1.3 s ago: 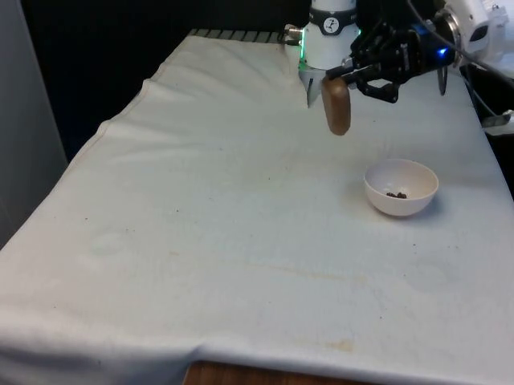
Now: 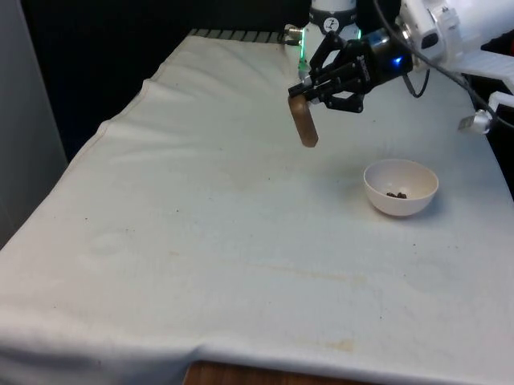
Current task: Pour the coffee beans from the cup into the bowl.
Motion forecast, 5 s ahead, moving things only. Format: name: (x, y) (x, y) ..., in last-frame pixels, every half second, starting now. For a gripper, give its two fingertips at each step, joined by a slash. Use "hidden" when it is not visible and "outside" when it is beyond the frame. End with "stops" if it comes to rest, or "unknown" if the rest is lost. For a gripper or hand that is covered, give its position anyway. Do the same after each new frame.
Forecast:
brown wooden cup: (303, 120) (292, 123) (292, 128) (292, 134) (290, 141) (289, 149) (288, 155) (288, 157) (288, 158) stops
black robot gripper: (288, 91)/(292, 99) (276, 95)/(280, 103) (275, 103)/(280, 111) (274, 111)/(279, 118) (271, 120)/(277, 127) (268, 130)/(275, 136) (266, 139)/(274, 144) (265, 142)/(274, 147) (264, 145)/(275, 149) (264, 148)/(274, 153) (262, 152)/(273, 156)

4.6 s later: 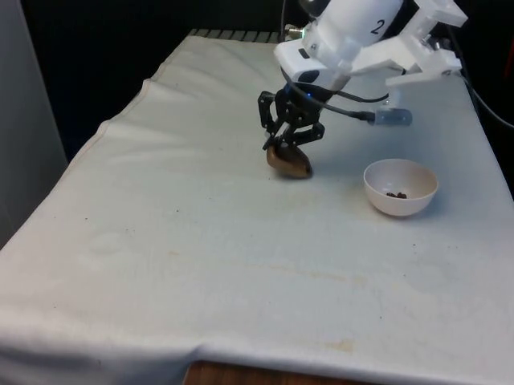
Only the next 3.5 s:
brown wooden cup: (288, 160) (288, 162) (286, 165) (284, 169) (283, 172) (281, 174) (279, 175) (277, 176)
black robot gripper: (263, 148)/(274, 153) (262, 152)/(272, 156) (259, 158)/(270, 161) (257, 163)/(268, 165) (255, 168)/(266, 169) (248, 160)/(273, 164) (241, 151)/(281, 158) (235, 144)/(287, 153)

